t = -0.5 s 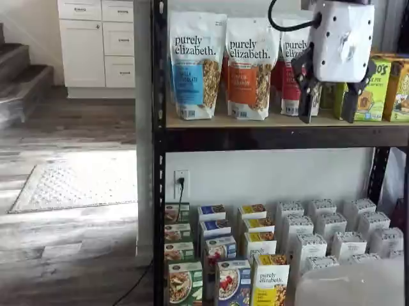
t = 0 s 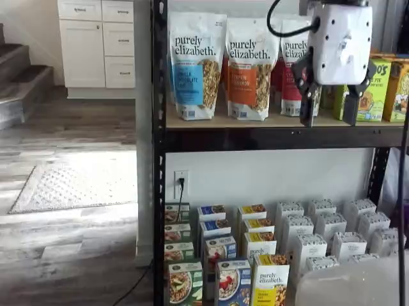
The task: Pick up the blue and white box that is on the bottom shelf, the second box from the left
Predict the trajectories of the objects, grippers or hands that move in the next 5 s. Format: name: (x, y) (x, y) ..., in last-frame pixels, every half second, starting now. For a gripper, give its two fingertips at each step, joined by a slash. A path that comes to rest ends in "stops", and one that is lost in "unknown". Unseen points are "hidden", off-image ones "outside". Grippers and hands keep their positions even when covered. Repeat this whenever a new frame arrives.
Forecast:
white robot gripper with black fingers: (308, 126)/(351, 125) (299, 147)/(340, 145) (290, 168)/(329, 165) (281, 189)/(318, 185) (274, 207)/(311, 204) (267, 227)/(303, 224) (260, 242)/(295, 238) (252, 254)/(285, 251) (246, 263)/(278, 259) (240, 270)/(271, 266) (233, 278)/(265, 274)

